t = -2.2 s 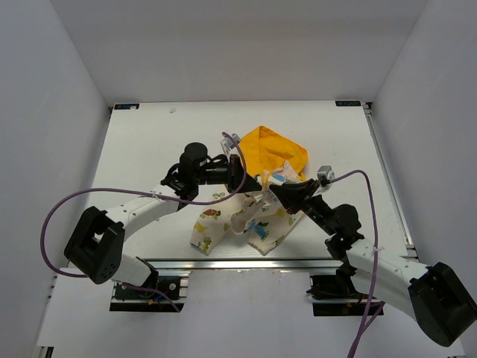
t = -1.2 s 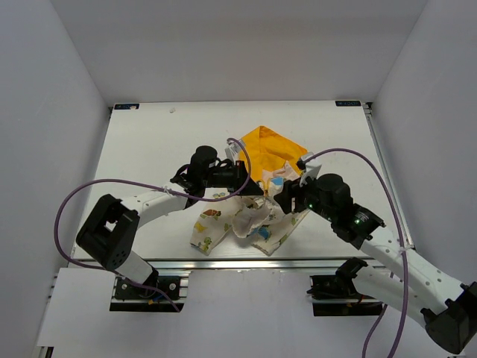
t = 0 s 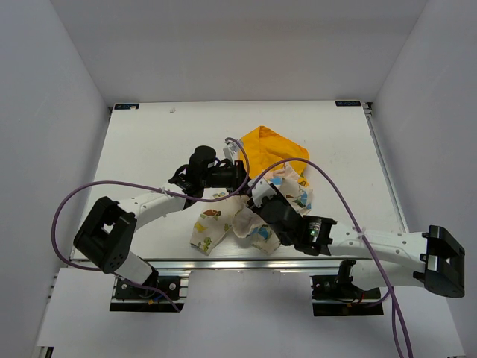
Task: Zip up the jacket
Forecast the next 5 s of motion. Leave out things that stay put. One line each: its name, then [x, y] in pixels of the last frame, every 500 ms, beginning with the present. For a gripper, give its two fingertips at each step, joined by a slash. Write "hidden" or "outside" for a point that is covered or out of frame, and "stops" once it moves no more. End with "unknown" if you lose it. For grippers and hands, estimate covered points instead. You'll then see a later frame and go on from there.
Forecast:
robot's left gripper: [262, 192]/[262, 192] [262, 191]/[262, 191] [262, 192]/[263, 192] [262, 196]/[263, 196] [262, 197]/[263, 197] [262, 197]/[263, 197] [263, 198]/[263, 198] [262, 200]/[262, 200] [261, 202]/[261, 202] [260, 204]/[261, 205] [260, 208]/[260, 208]
robot's right gripper: [260, 198]/[269, 191] [263, 195]/[265, 194] [264, 196]/[266, 194] [264, 200]/[268, 196] [266, 204]/[273, 198] [269, 202]/[269, 202] [270, 202]/[270, 202] [270, 202]/[270, 202] [267, 205]/[267, 205] stops

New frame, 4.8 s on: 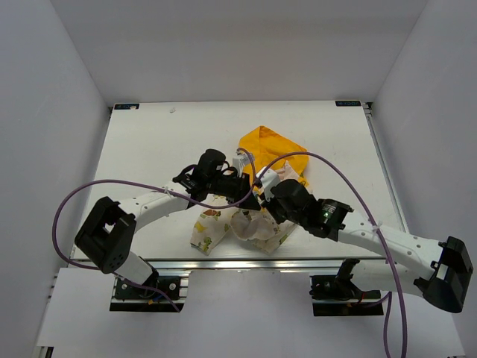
robot's left gripper: [260, 208]/[261, 208] [260, 207]/[260, 207] [262, 202]/[262, 203] [251, 209]/[254, 210] [243, 187]/[260, 203] [251, 178]/[267, 201] [263, 186]/[267, 192] [262, 195]/[262, 195] [251, 214]/[251, 214] [248, 220]/[248, 220] [227, 203]/[247, 219]
robot's right gripper: [267, 207]/[267, 206] [267, 201]/[267, 201] [271, 188]/[271, 188] [265, 190]/[265, 190] [275, 180]/[275, 180] [276, 175]/[276, 175] [277, 175]/[277, 175] [270, 173]/[270, 173] [276, 158]/[276, 158] [284, 124]/[284, 124] [288, 118]/[308, 117]

